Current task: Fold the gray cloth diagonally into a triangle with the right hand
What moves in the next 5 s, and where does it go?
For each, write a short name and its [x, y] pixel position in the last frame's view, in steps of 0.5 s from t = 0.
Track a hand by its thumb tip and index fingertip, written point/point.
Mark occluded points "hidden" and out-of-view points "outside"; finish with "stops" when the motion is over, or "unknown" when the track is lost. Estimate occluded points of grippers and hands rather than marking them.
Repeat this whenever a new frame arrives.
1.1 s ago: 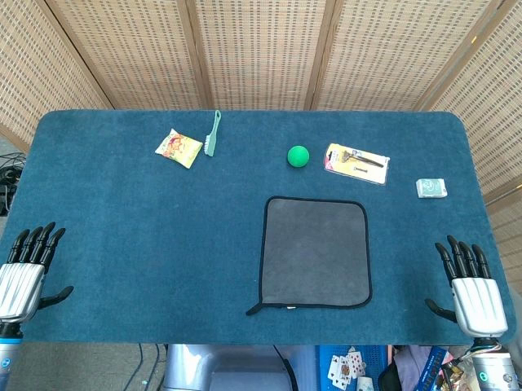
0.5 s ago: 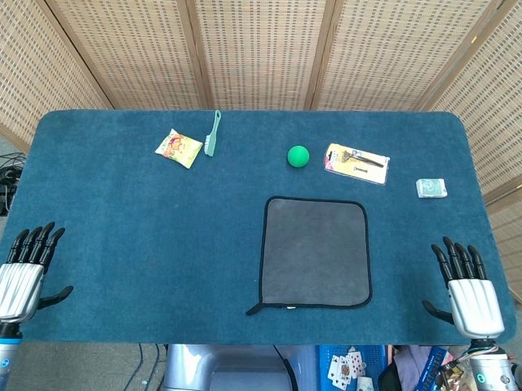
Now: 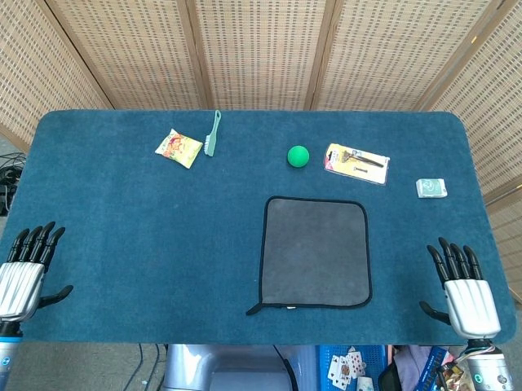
right robot hand: [420, 302]/[428, 246] [396, 313]/[396, 261] [352, 323]/[347, 282] [347, 312]/[344, 277] [354, 308]/[352, 275] [355, 307]/[353, 275] [355, 302]/[353, 274] [358, 298]/[355, 278] [358, 298]/[359, 287] [354, 294]/[358, 289] [347, 282]/[351, 278]

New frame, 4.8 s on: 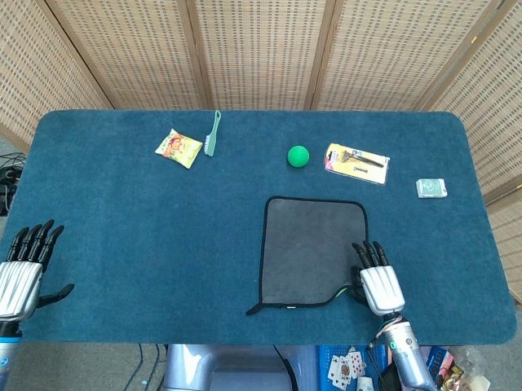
gray cloth with green underside: [313, 251] [311, 249] [309, 246] [305, 242] [302, 238] [300, 236] [299, 234] stops
left robot hand: [73, 285]/[64, 226] [72, 284]/[61, 225] [71, 282]/[59, 223] [70, 279]/[58, 220] [69, 277]/[57, 219] stops
right robot hand: [349, 288]/[354, 284] [343, 273]/[346, 269] [330, 256]/[333, 252] [314, 237]/[316, 234] [304, 228]/[306, 225] [297, 221]/[299, 218] [293, 215]/[295, 212] [291, 211]/[293, 208] [286, 209]/[288, 206] [283, 209]/[285, 206] [280, 209]/[281, 205]

